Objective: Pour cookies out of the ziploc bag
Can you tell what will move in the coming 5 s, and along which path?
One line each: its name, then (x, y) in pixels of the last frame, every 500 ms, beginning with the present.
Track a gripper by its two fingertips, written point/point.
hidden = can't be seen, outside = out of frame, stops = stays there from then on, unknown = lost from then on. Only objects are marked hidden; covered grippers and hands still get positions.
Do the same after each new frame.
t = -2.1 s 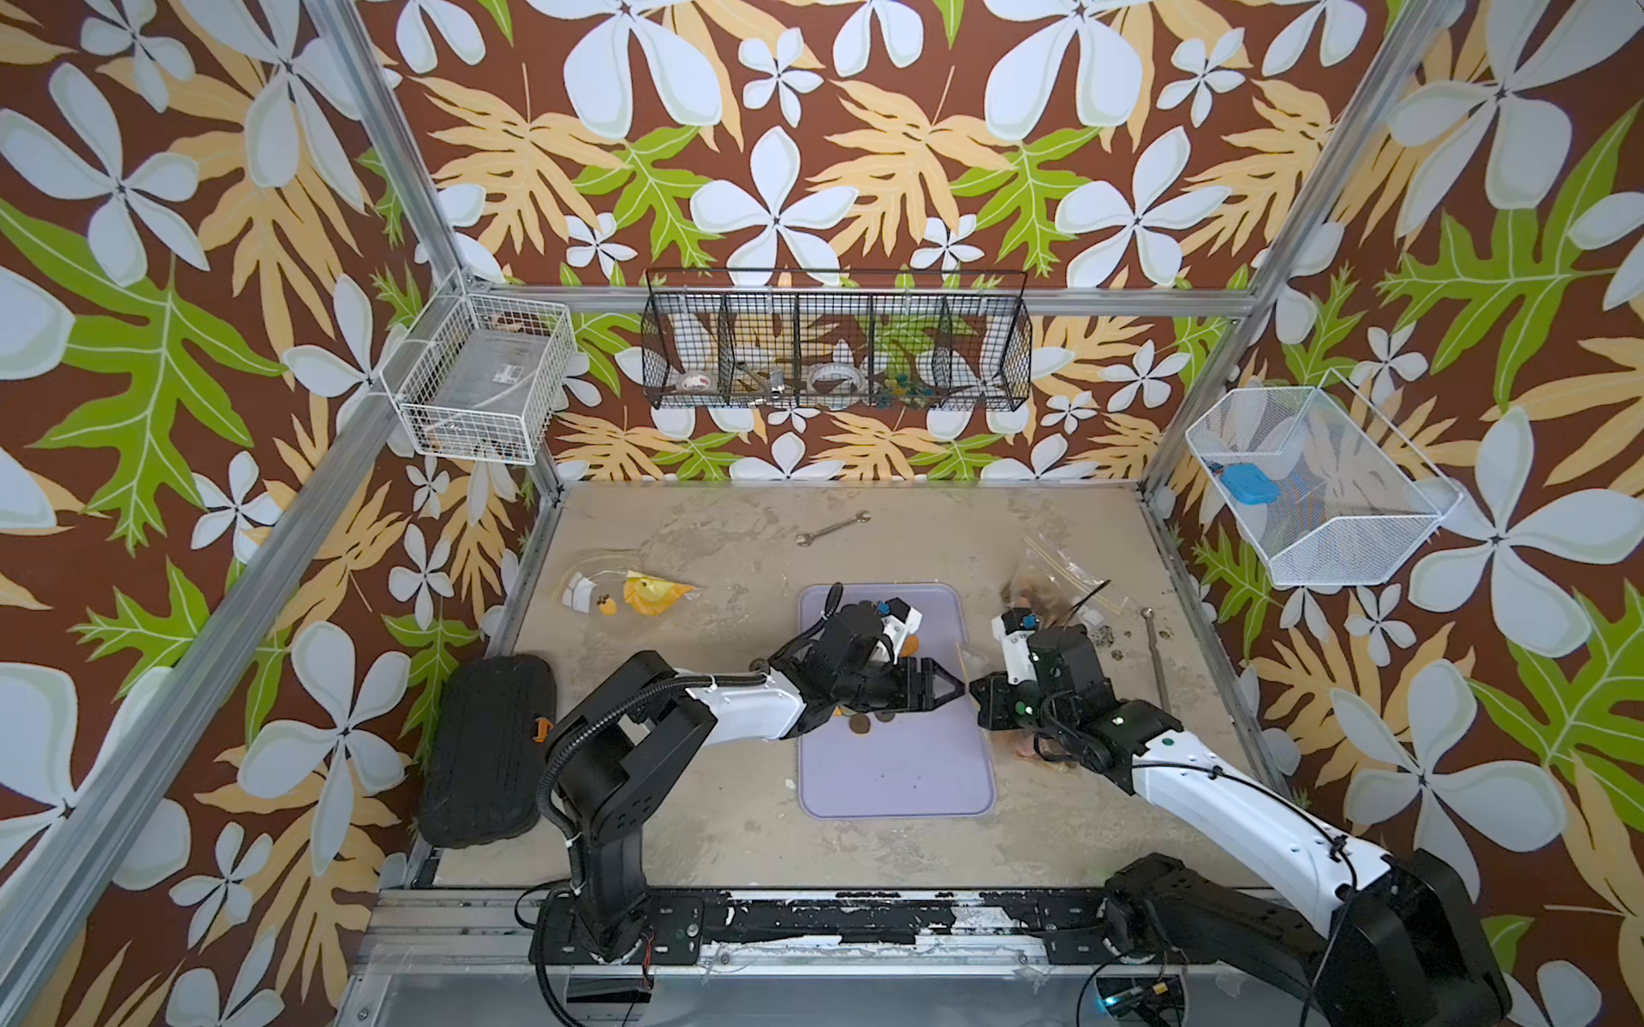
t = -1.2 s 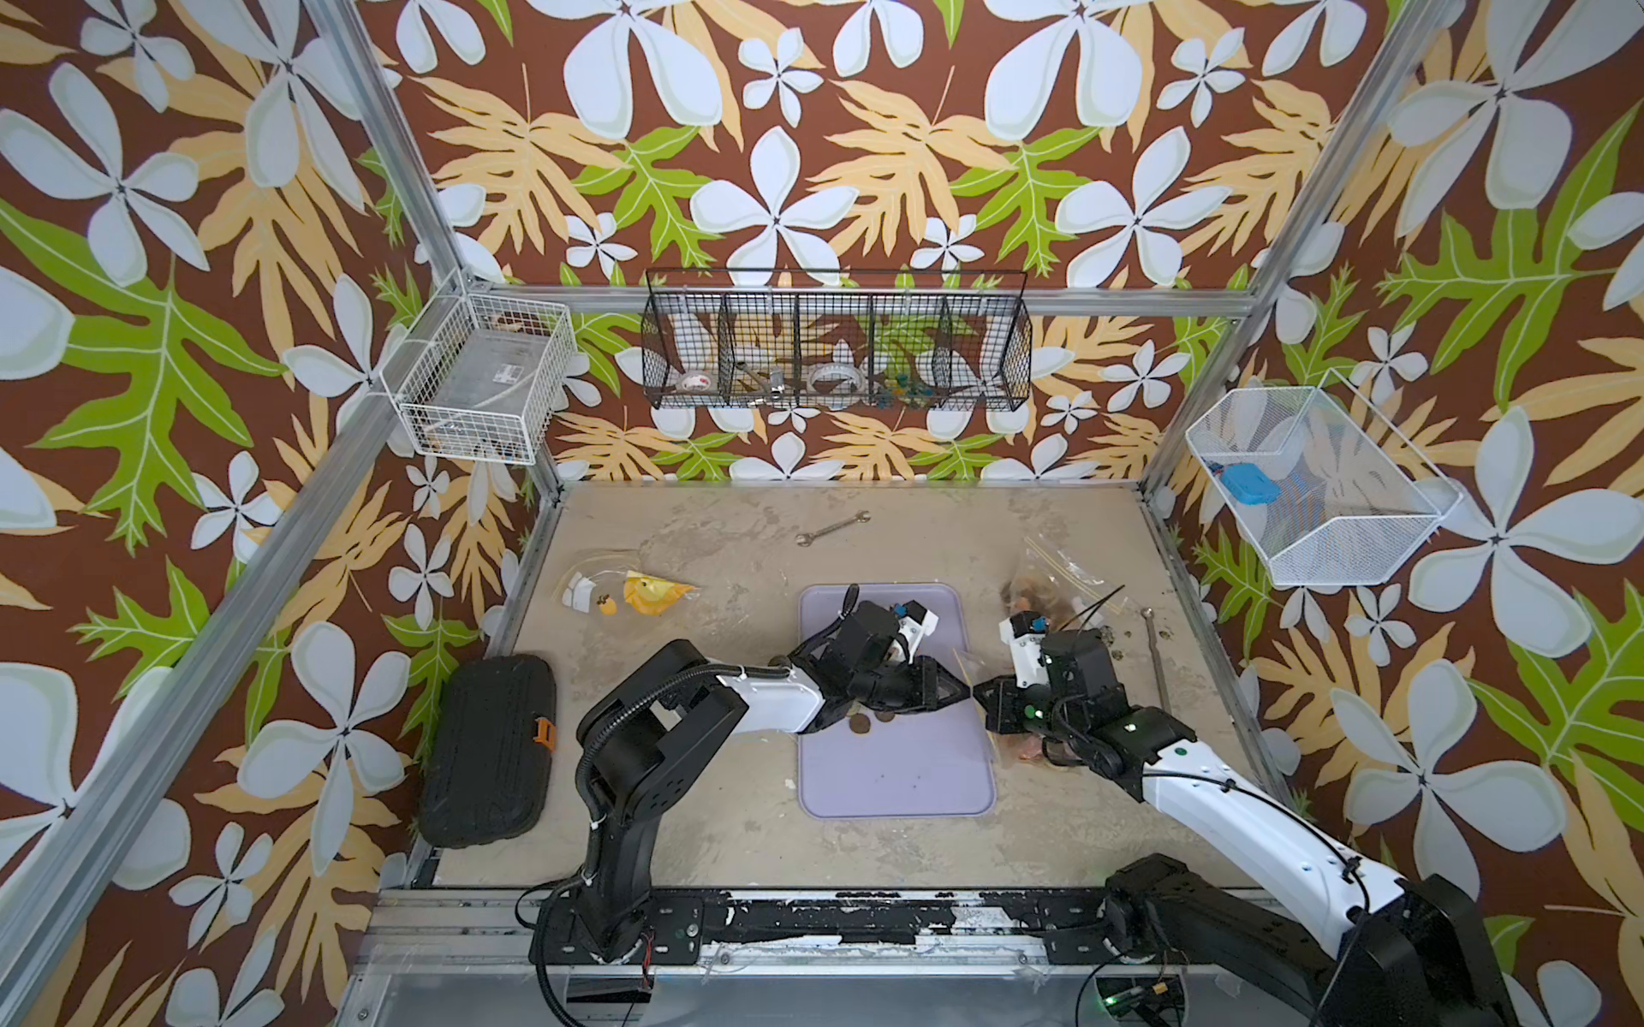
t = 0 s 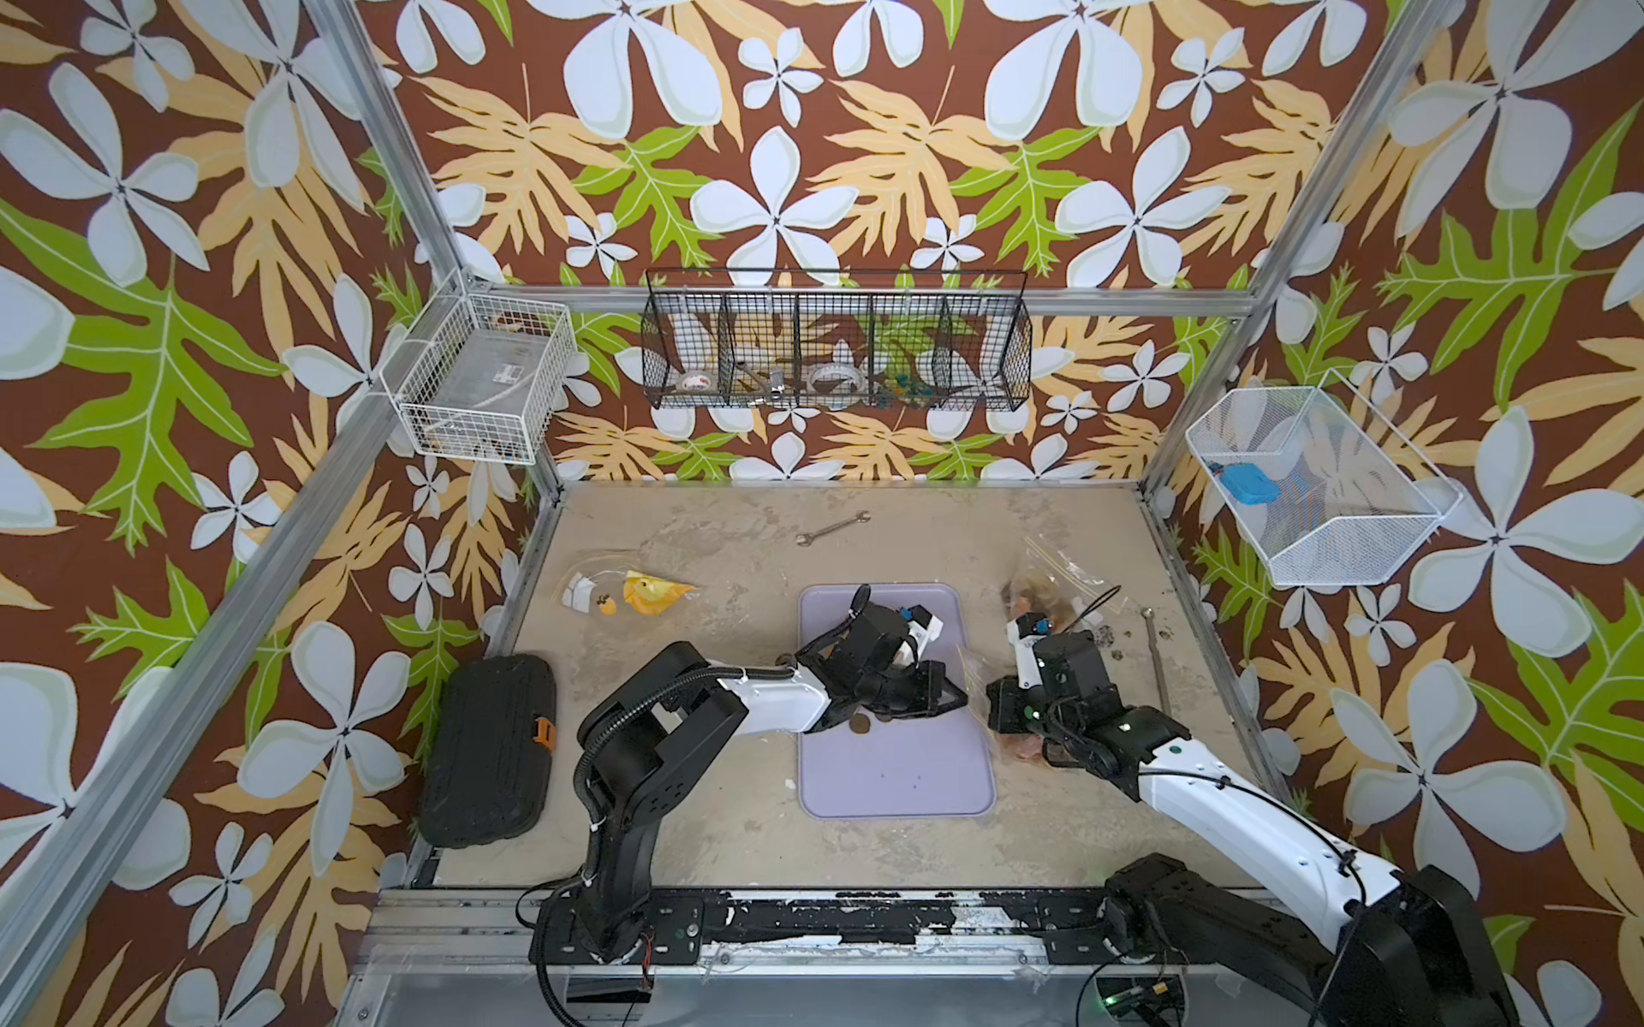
robot's left gripper: (965, 699)/(966, 699) (955, 703)/(956, 702) (944, 701)/(945, 701) (916, 687)/(936, 689) (939, 682)/(978, 706) (968, 701)/(998, 732) (971, 709)/(1002, 740) (983, 734)/(994, 746) (989, 740)/(990, 742) (991, 735)/(992, 736) (957, 701)/(959, 702)
robot's right gripper: (987, 691)/(990, 691) (1005, 669)/(1007, 669) (1019, 650)/(1021, 650) (990, 673)/(991, 673) (975, 685)/(976, 684) (975, 674)/(976, 674) (974, 675)/(975, 675) (977, 675)/(979, 675) (978, 673)/(1034, 672) (1018, 671)/(1078, 686) (1007, 693)/(1060, 715)

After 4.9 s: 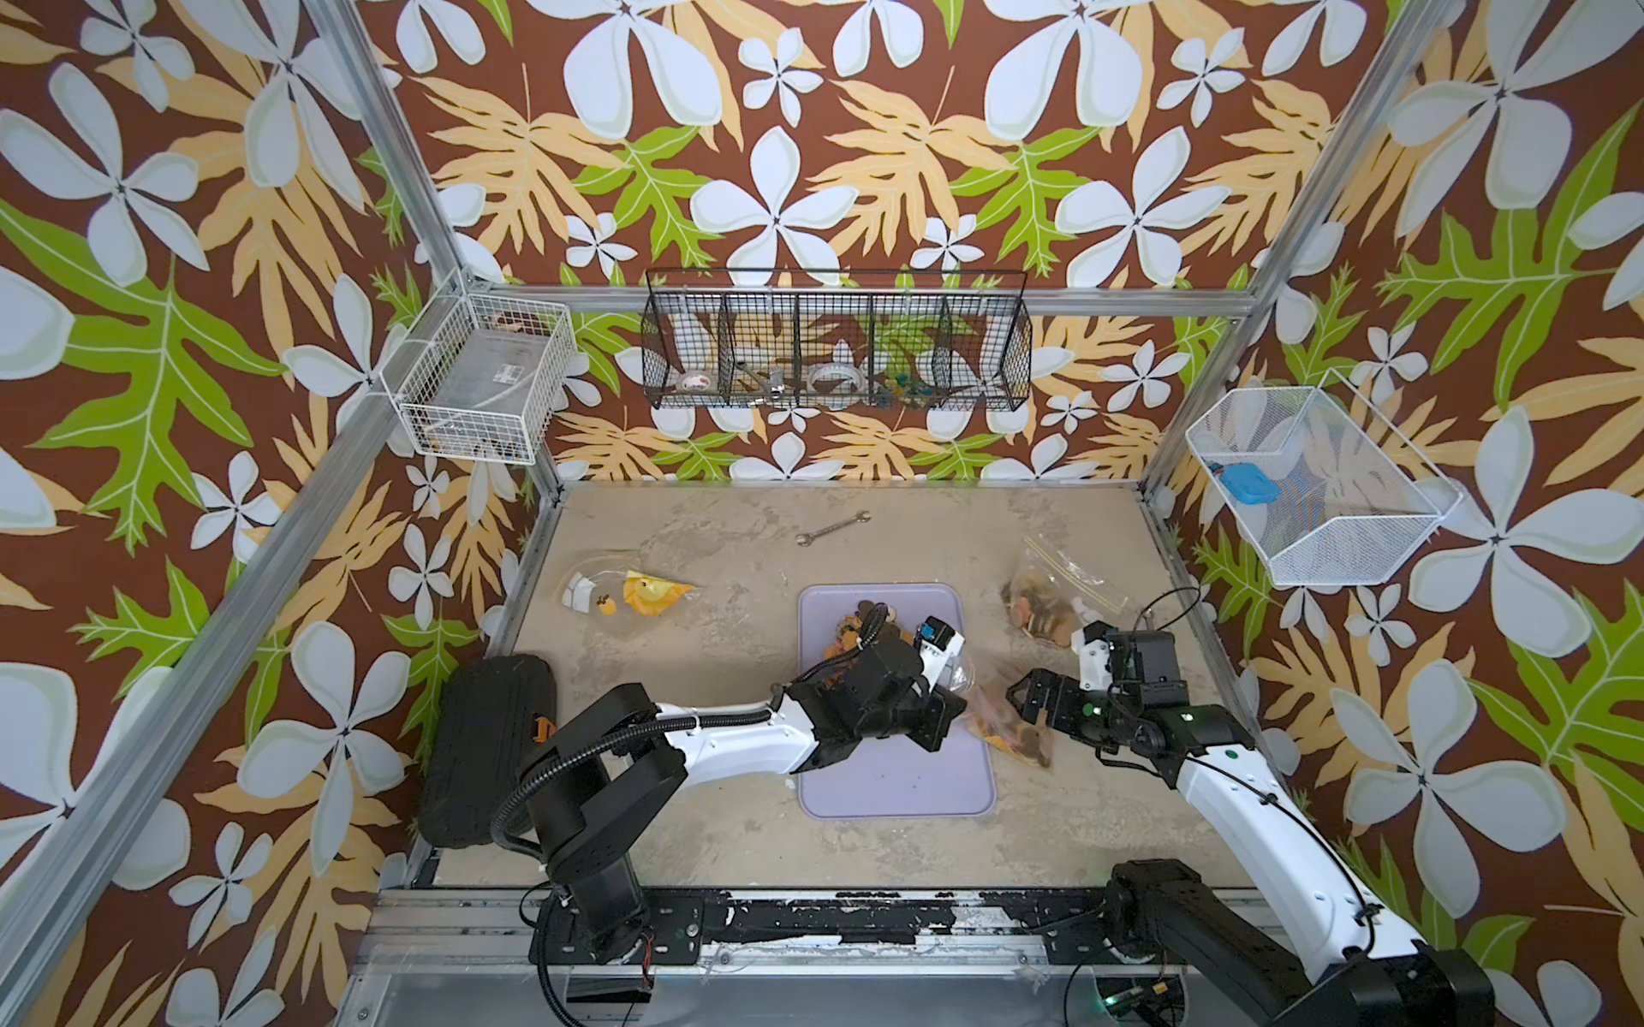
clear ziploc bag with yellow print: (1002, 711) (981, 703) (974, 696) (967, 680) stops
assorted cookies: (1012, 727) (999, 719) (991, 709) (977, 693) (978, 693) (970, 691) (977, 688) stops
robot's left gripper: (964, 706)/(965, 707) (932, 696)/(933, 696) (929, 694)/(930, 694) (934, 684)/(936, 685) (935, 682)/(936, 683) (937, 677)/(939, 677) (936, 669)/(937, 669) stops
robot's right gripper: (1008, 694)/(1063, 716) (1000, 704)/(1049, 727) (990, 726)/(1032, 751) (978, 668)/(1007, 691) (984, 715)/(1023, 743) (974, 674)/(1000, 705) (986, 699)/(1021, 726) (980, 670)/(1001, 696) (1002, 699)/(1031, 717) (1001, 720)/(1015, 729) (1007, 697)/(1008, 698)

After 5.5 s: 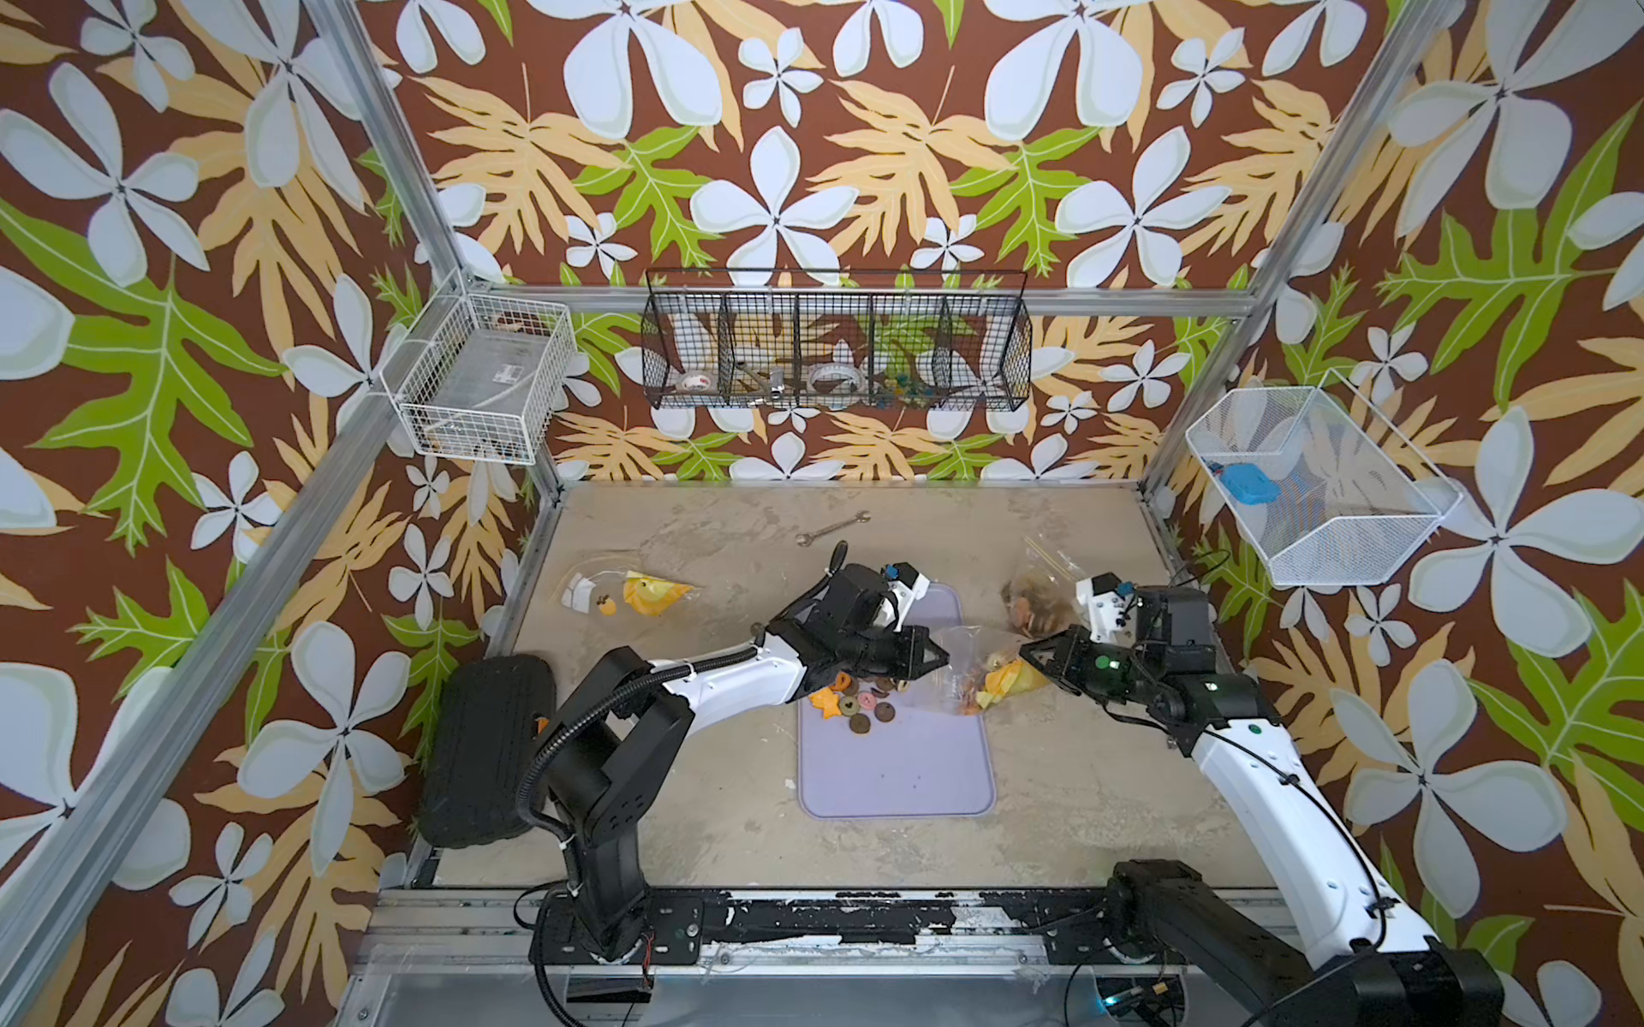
clear ziploc bag with yellow print: (971, 673) (960, 686) (952, 684) (955, 667) (949, 656) (931, 654) (925, 660) (926, 662) (927, 662) (926, 661) (920, 650)
assorted cookies: (984, 683) (960, 698) (943, 697) (934, 683) (921, 676) (909, 676) stops
robot's left gripper: (946, 658)/(947, 659) (927, 686)/(928, 686) (930, 661)/(931, 662) (920, 632)/(921, 632) (906, 648)/(907, 648) (902, 643)/(903, 643) (889, 649)/(890, 649) stops
robot's right gripper: (1021, 651)/(1022, 652) (1015, 690)/(1016, 691) (1017, 659)/(1018, 660) (1017, 643)/(1018, 644) (995, 634)/(996, 635) (956, 609)/(958, 609) (939, 625)/(940, 625) (987, 650)/(1005, 655) (994, 691)/(1037, 717) (976, 672)/(1008, 703) (952, 607)/(975, 636)

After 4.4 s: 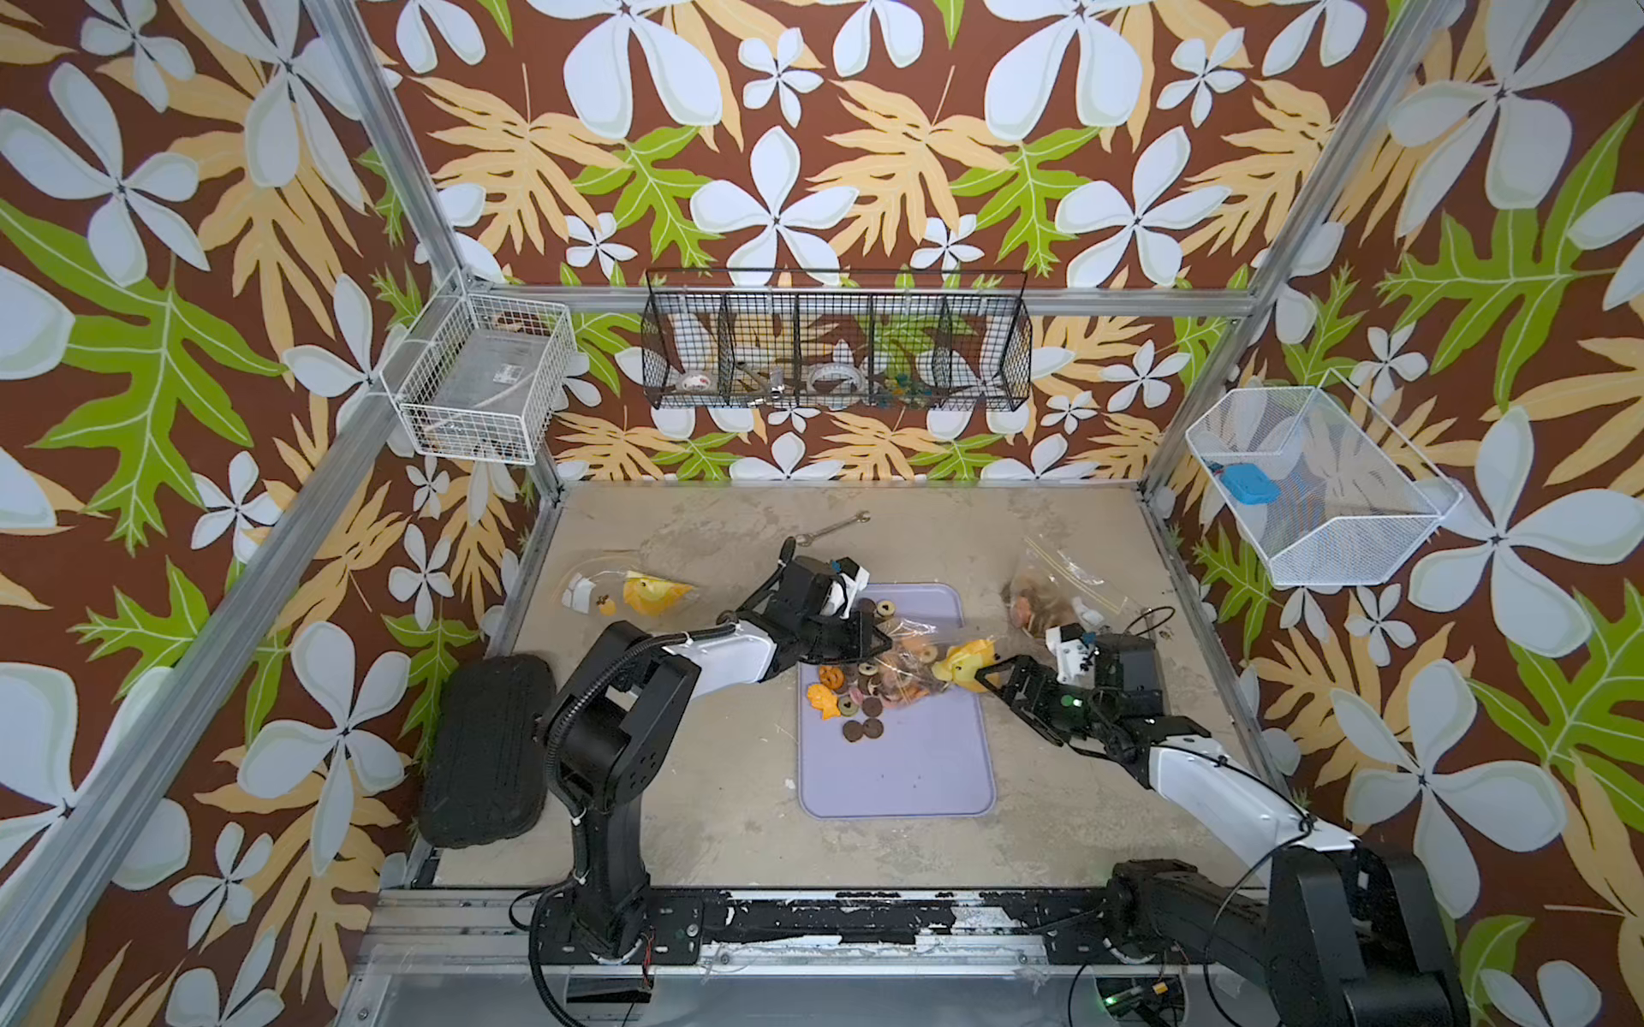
robot's right gripper: (978, 676)/(1011, 706) (958, 620)/(984, 649) (998, 632)/(1030, 659) (1006, 663)/(1024, 684) (1001, 657)/(1007, 666) (1005, 653)/(1006, 654) (1012, 650)/(1013, 651) (1008, 638)/(1009, 639) (1005, 643)/(1006, 644) stops

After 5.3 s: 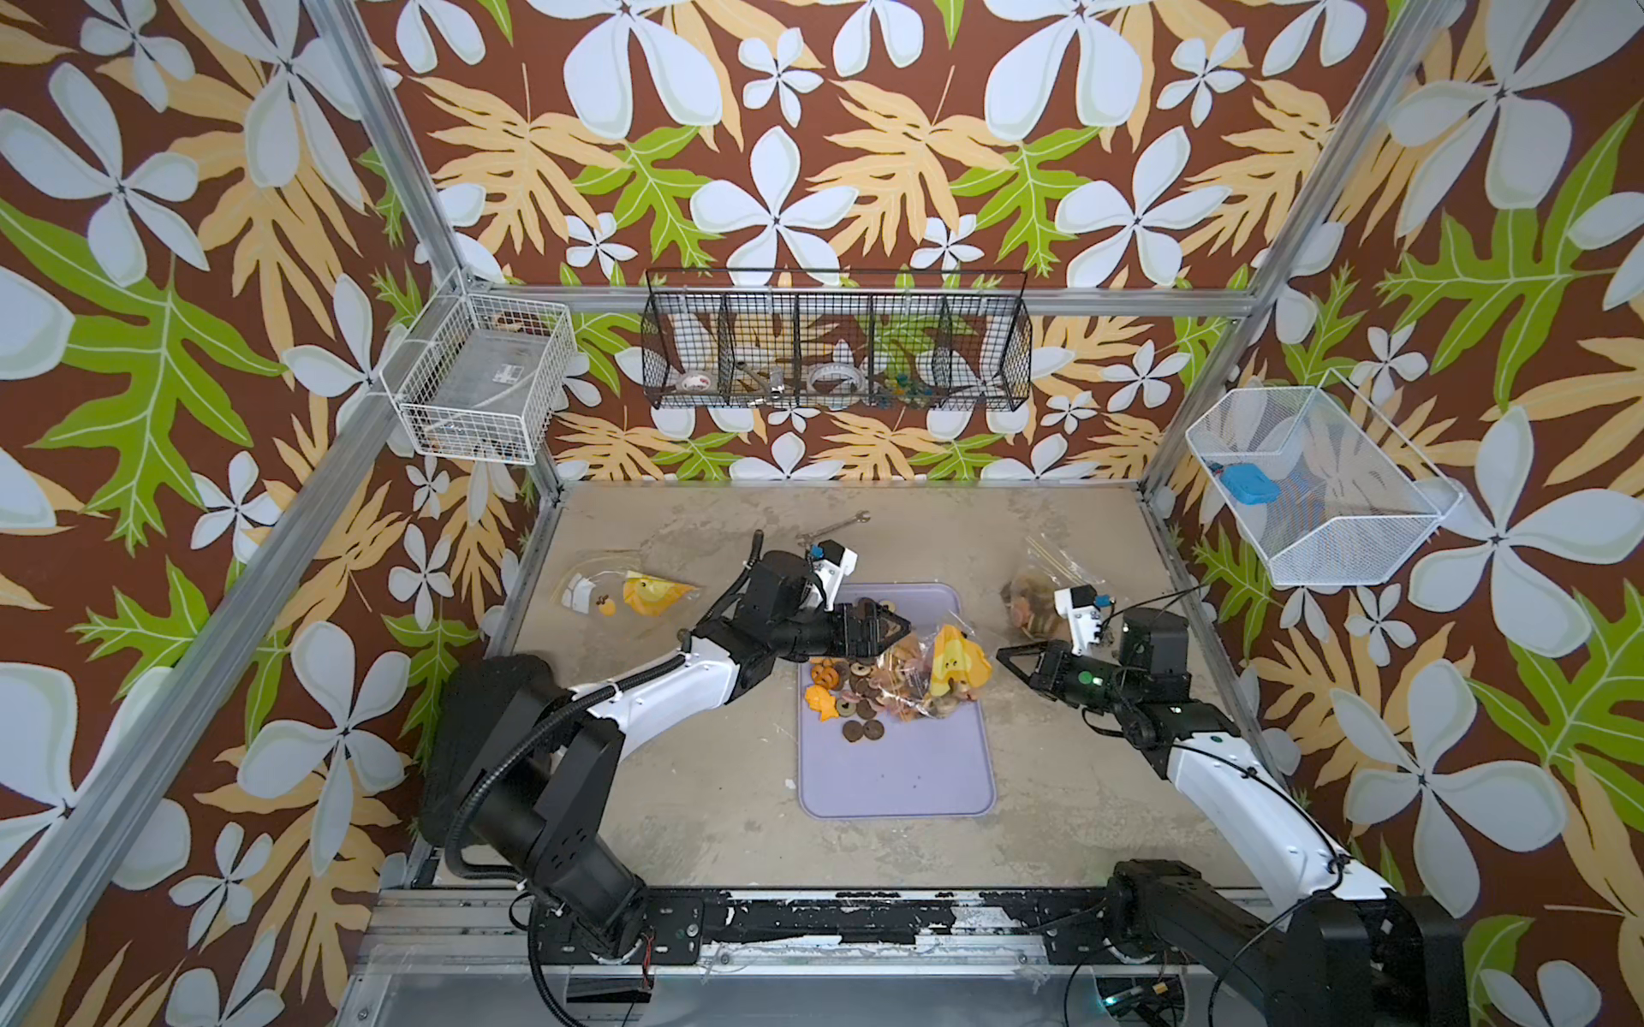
clear ziploc bag with yellow print: (920, 668) (917, 665) (917, 665) (917, 665) (920, 652) (925, 640) (925, 648) (902, 652) stops
robot's left gripper: (868, 631)/(910, 629) (916, 651)/(957, 657) (927, 635)/(941, 637) (940, 637)/(941, 637) (927, 620)/(928, 620) (919, 602)/(921, 602) (911, 614)/(913, 614) (872, 611)/(874, 611) (857, 603)/(859, 603) (865, 638)/(866, 638) (864, 619)/(865, 619)
robot's right gripper: (998, 654)/(999, 655) (997, 650)/(998, 650) (998, 653)/(999, 654) (998, 653)/(1001, 655) (1001, 643)/(1034, 663) (1000, 663)/(1035, 685) stops

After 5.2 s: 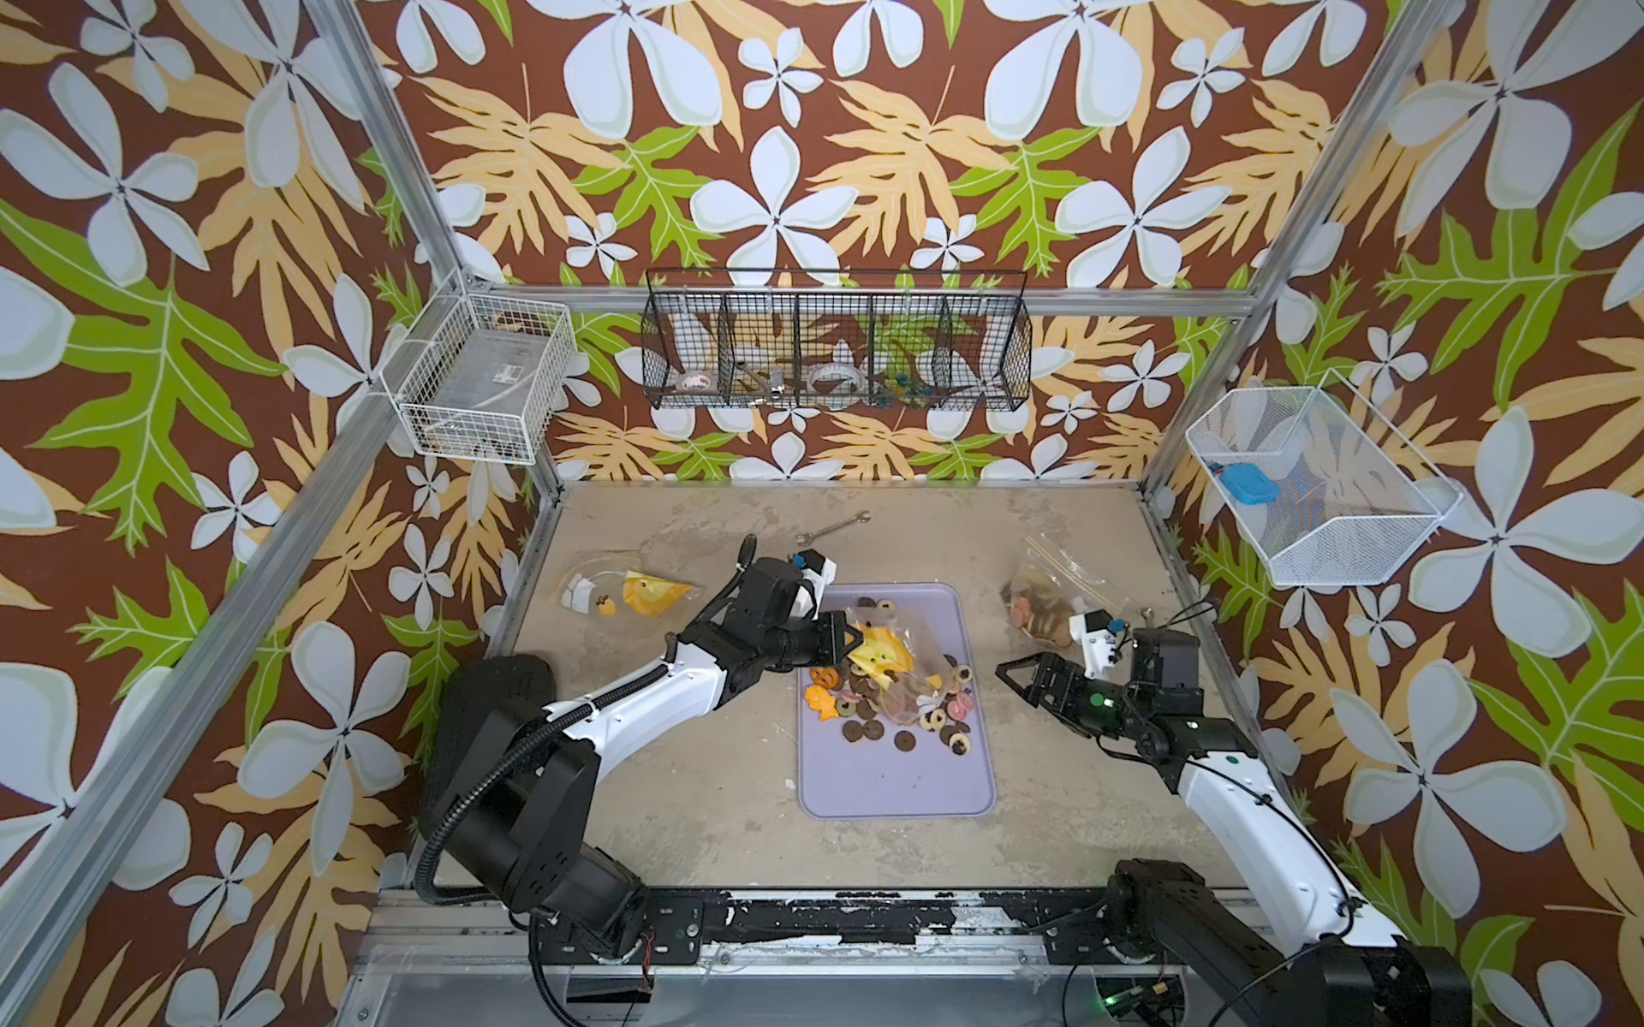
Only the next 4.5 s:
clear ziploc bag with yellow print: (894, 660) (891, 644) (889, 629) (884, 660) (886, 649) (871, 620) (803, 580) (703, 543) (701, 560) (728, 575)
robot's left gripper: (861, 639)/(862, 639) (860, 623)/(861, 623) (867, 594)/(868, 594) (849, 646)/(850, 646) (862, 599)/(863, 599) (854, 627)/(856, 627) (761, 549)/(762, 549) (676, 518)/(677, 518) (670, 575)/(680, 570) (660, 548)/(710, 521)

